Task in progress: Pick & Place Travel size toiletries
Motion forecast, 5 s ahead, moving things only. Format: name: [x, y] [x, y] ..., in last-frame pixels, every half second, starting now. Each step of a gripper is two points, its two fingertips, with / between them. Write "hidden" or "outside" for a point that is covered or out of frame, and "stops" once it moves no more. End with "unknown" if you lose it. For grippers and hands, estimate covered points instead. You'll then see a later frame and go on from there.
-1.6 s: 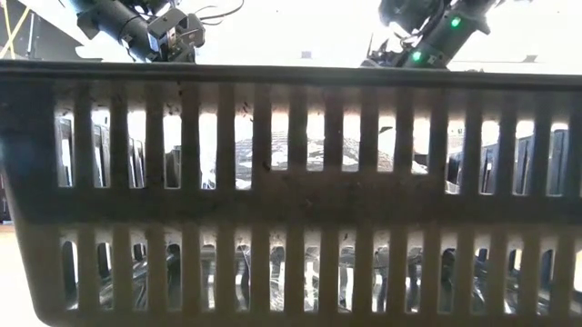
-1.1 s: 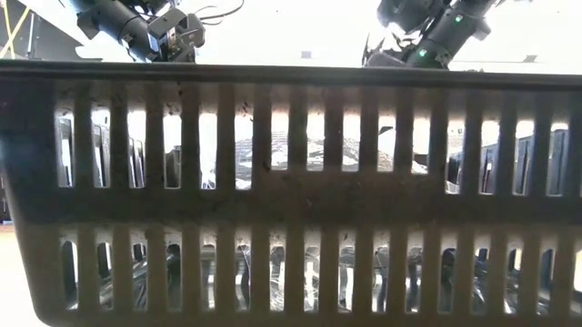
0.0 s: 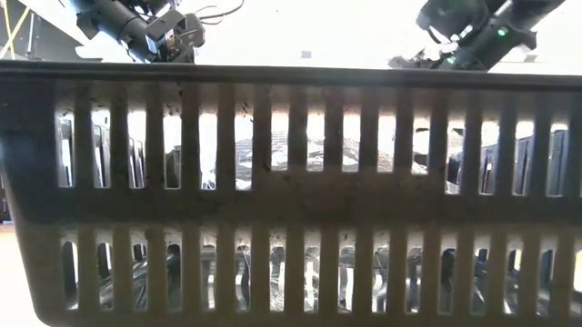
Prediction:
left gripper: [212, 101]/[201, 104] [212, 101]/[201, 104] [212, 101]/[201, 104] [212, 101]/[201, 104] [213, 101]/[202, 105] [217, 102]/[206, 106] [221, 104]/[210, 107] [221, 104]/[210, 107] [221, 104]/[210, 107] [221, 102]/[210, 106] [226, 77]/[218, 79]
right gripper: [406, 138]/[417, 144] [411, 155]/[424, 159] [414, 169]/[427, 172] [411, 172]/[424, 176] [407, 177]/[420, 181] [402, 185]/[415, 189] [397, 193]/[409, 196] [397, 203]/[409, 206] [395, 211]/[411, 215] [388, 205]/[416, 211] [385, 166]/[414, 173]

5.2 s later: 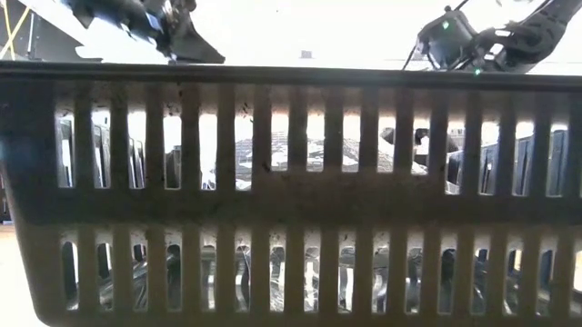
left gripper: [225, 60]/[219, 59] [191, 33]/[185, 33] [186, 39]/[181, 39] [189, 55]/[184, 55] stops
right gripper: [385, 144]/[415, 153] [358, 106]/[381, 113] [328, 97]/[350, 105] [297, 96]/[318, 104] [296, 120]/[316, 127] [304, 131]/[322, 136] [303, 115]/[319, 122] [302, 100]/[316, 107] [309, 69]/[316, 79] [323, 60]/[328, 65] [332, 65]/[337, 65]

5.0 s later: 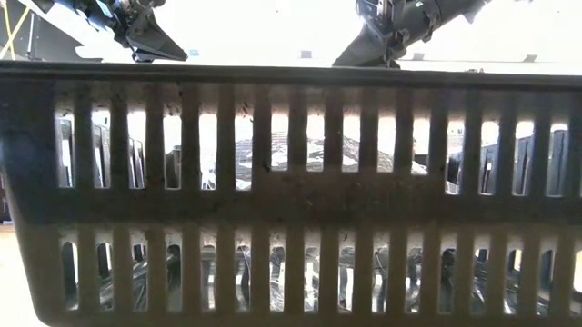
left gripper: [187, 57]/[182, 57] [187, 57]/[182, 57] [187, 57]/[182, 57] [187, 57]/[182, 57] [197, 59]/[191, 59] [214, 62]/[207, 62] [233, 67]/[226, 65] [242, 68]/[240, 64] [212, 95]/[258, 91] [210, 126]/[265, 123] [215, 142]/[269, 140]
right gripper: [332, 65]/[337, 65] [335, 70]/[341, 70] [358, 68]/[363, 68] [387, 72]/[392, 72] [405, 64]/[408, 61] [418, 64]/[421, 61] [418, 64]/[421, 61] [418, 64]/[421, 61] [420, 71]/[423, 68] [424, 75]/[428, 72] [426, 75]/[430, 73]

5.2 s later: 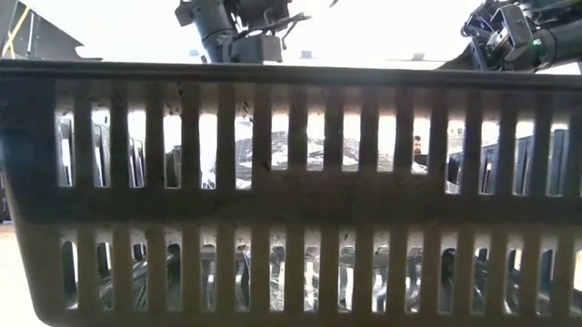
left gripper: [217, 147]/[271, 145] [215, 154]/[269, 152] [201, 183]/[256, 183] [184, 251]/[241, 251] [182, 276]/[241, 276] [184, 280]/[242, 280] [185, 282]/[244, 282] [184, 282]/[242, 282] [191, 287]/[236, 287] [203, 290]/[226, 290] [209, 284]/[227, 284]

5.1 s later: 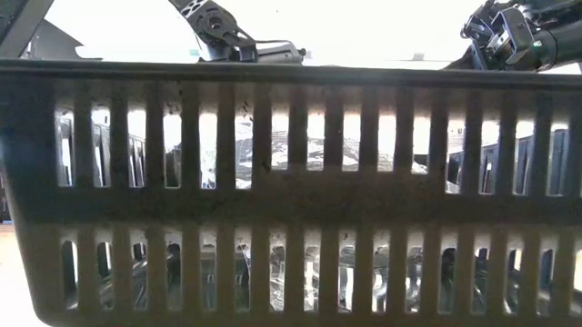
small green bottle: hidden hidden hidden [385, 55] [382, 64] [378, 67] [376, 69] [375, 68] [371, 70] [371, 69] [374, 66]
left gripper: [210, 282]/[228, 282] [273, 238]/[290, 234] [367, 109]/[378, 104] [391, 59]/[386, 53] [385, 70]/[379, 64] [379, 72]/[374, 67] stops
right gripper: [430, 77]/[434, 74] [430, 77]/[434, 74] [430, 77]/[434, 74] [429, 80]/[433, 76] [403, 73]/[406, 68] [395, 73]/[396, 62] [389, 73]/[388, 57] [386, 73]/[385, 58] [381, 73]/[379, 58] stops

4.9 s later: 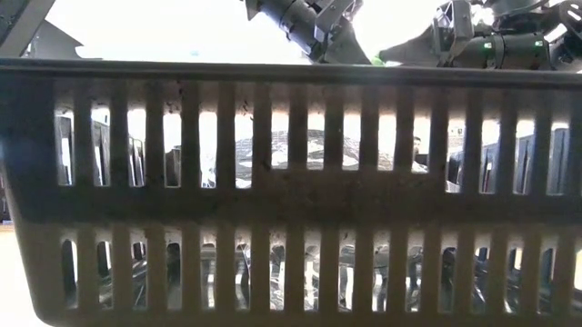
left gripper: [376, 72]/[369, 66] [376, 72]/[369, 66] [376, 72]/[369, 66] [376, 72]/[369, 66] [375, 72]/[369, 66] [375, 73]/[368, 67] [375, 73]/[369, 67] [377, 71]/[368, 66] [371, 65]/[360, 64] [351, 59]/[344, 64] [341, 60]/[334, 64]
right gripper: [381, 72]/[379, 55] [376, 72]/[374, 52] [374, 72]/[372, 50] [374, 72]/[372, 50] [374, 72]/[372, 50] [373, 72]/[371, 52] [373, 72]/[371, 52] [372, 71]/[370, 55] [383, 70]/[381, 62] [415, 86]/[417, 80] [438, 105]/[444, 100]

